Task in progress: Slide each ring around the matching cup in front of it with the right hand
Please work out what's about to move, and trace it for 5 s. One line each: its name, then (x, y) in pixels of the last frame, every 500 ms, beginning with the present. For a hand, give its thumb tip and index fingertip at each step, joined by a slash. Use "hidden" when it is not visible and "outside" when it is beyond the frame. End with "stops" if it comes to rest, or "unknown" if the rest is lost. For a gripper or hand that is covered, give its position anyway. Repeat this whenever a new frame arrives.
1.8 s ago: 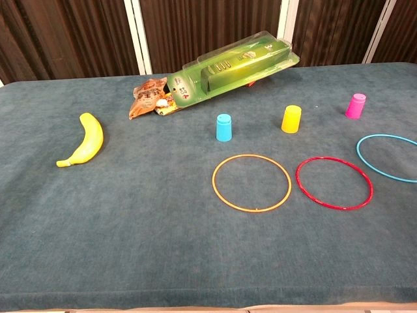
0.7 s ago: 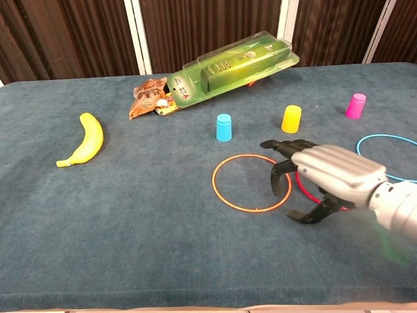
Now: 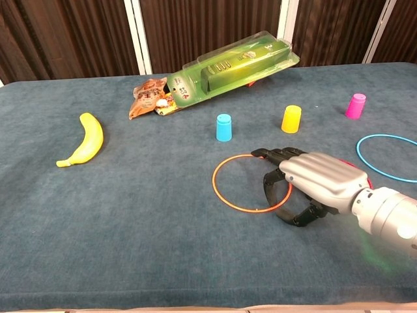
orange ring: (251, 183) (252, 183) (281, 176) (291, 153) (267, 125) (246, 115) (230, 117) (220, 120) (216, 122) stops
right robot hand: (276, 212)/(273, 206) (274, 212)/(272, 207) (273, 206)/(272, 202) (265, 186)/(266, 181) (248, 158)/(248, 153) (234, 146)/(225, 133) (234, 138)/(217, 108) (304, 149)/(277, 102) (368, 185)/(342, 155) (373, 212)/(357, 199) (367, 217)/(358, 209)

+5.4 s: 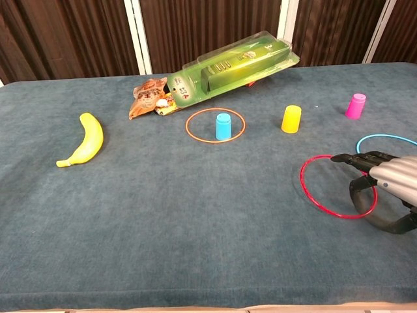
red ring: (338, 186) (341, 178) (324, 132) (292, 106) (294, 129) stops
blue ring: (397, 158) (397, 158) (397, 158) (397, 158) (397, 158) (397, 158) (397, 158) (398, 159) (399, 160) (401, 158) (404, 150)
right robot hand: (365, 216)/(362, 213) (363, 213)/(360, 209) (339, 167)/(338, 162) (302, 134)/(300, 130) (337, 133)/(315, 104) outside (416, 194)/(416, 179) (416, 187)/(416, 177) (416, 184)/(416, 178) stops

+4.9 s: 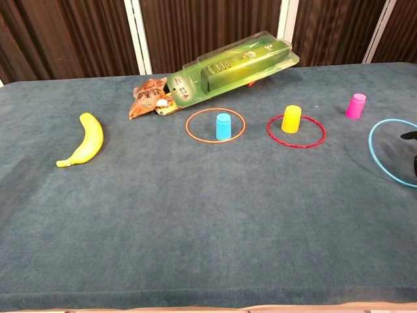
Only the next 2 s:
blue ring: (404, 153) (405, 140) (379, 110) (356, 116) (355, 117)
right robot hand: (416, 185)/(416, 181) (416, 176)/(416, 171) (393, 136)/(387, 125) (375, 123)/(362, 98) outside

